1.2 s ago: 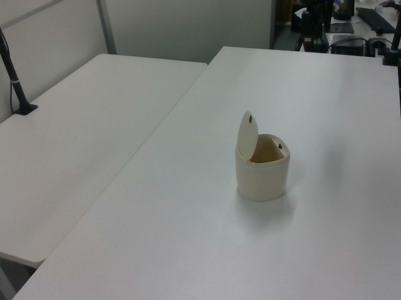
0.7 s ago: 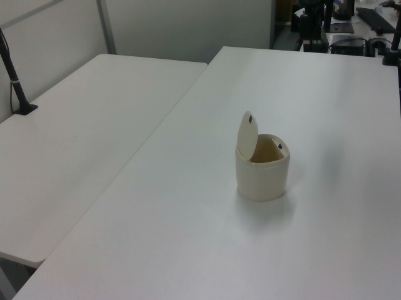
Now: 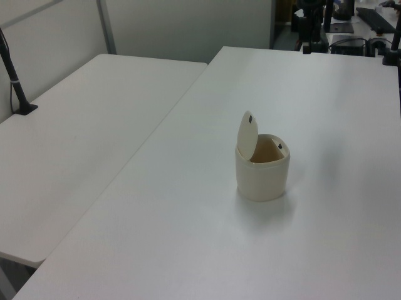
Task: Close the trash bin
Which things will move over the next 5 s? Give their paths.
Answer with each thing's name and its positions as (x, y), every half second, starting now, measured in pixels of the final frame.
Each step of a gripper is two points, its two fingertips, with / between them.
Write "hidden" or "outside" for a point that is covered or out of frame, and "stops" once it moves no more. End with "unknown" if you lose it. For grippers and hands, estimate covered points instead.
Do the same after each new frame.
cream trash bin lid: (247, 136) (247, 136) (247, 136) (247, 136) (247, 136) (249, 136) (256, 139) (260, 141) (261, 143) (263, 149) (263, 149)
gripper: (317, 42)/(308, 54) (312, 51)/(304, 63) (288, 75)/(288, 77) (246, 90)/(246, 90) (237, 114)/(237, 114) (242, 130)/(242, 130) (269, 128)/(269, 128) (276, 130)/(276, 130) (268, 135)/(268, 135) (274, 145)/(274, 145) (273, 141)/(273, 141)

